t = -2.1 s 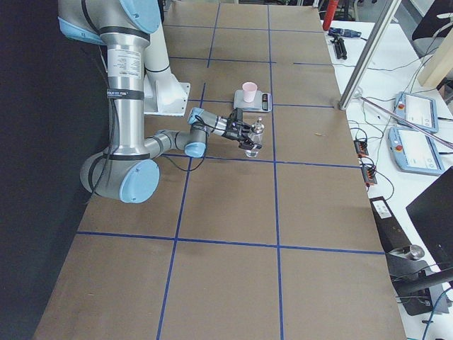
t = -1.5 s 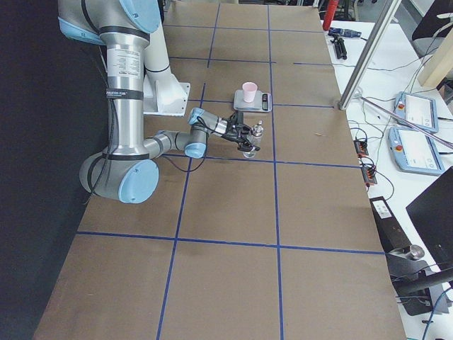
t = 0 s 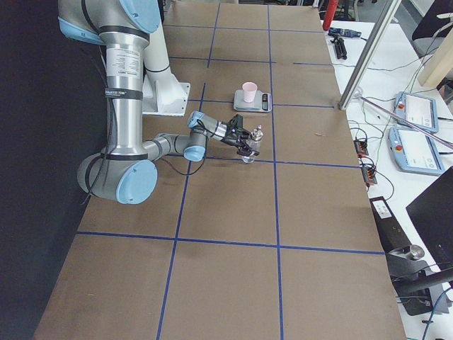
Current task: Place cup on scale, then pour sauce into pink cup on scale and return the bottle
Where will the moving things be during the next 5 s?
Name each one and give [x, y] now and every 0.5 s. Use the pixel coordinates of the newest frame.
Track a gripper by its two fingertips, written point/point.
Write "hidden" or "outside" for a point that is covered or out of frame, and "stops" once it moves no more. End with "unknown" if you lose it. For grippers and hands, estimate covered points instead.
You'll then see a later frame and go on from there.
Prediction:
robot's right gripper: [258, 144]/[258, 154] [258, 144]/[258, 154] [257, 141]/[257, 155] [257, 140]/[257, 154] [256, 142]/[257, 156] [254, 142]/[255, 156] [251, 140]/[251, 154] [245, 139]/[246, 153] [236, 135]/[238, 150] [231, 126]/[233, 141] [235, 116]/[237, 132]

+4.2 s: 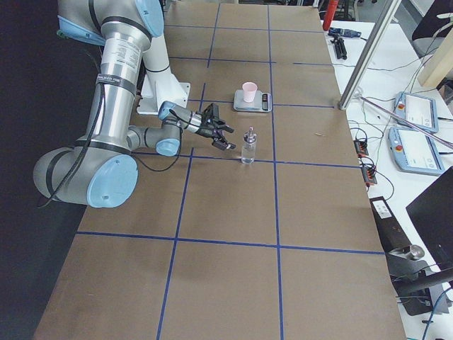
robot's right gripper: [234, 133]/[235, 147] [230, 122]/[232, 137] [239, 116]/[241, 132] [249, 133]/[254, 151] [259, 152]/[268, 171] [248, 177]/[257, 197] [237, 189]/[245, 211] [237, 195]/[240, 217] [239, 203]/[239, 226] [240, 201]/[239, 225] [244, 197]/[244, 221]

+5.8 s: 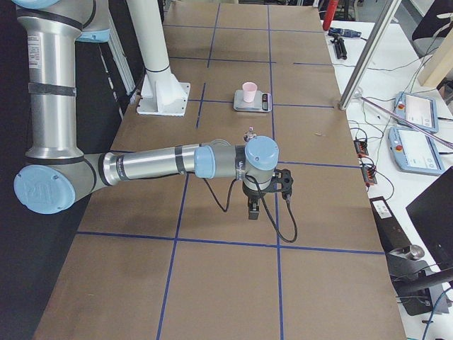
robot's right gripper: [251, 191]/[251, 215] [252, 192]/[252, 216] [253, 198]/[253, 222] [256, 206]/[257, 230] stops

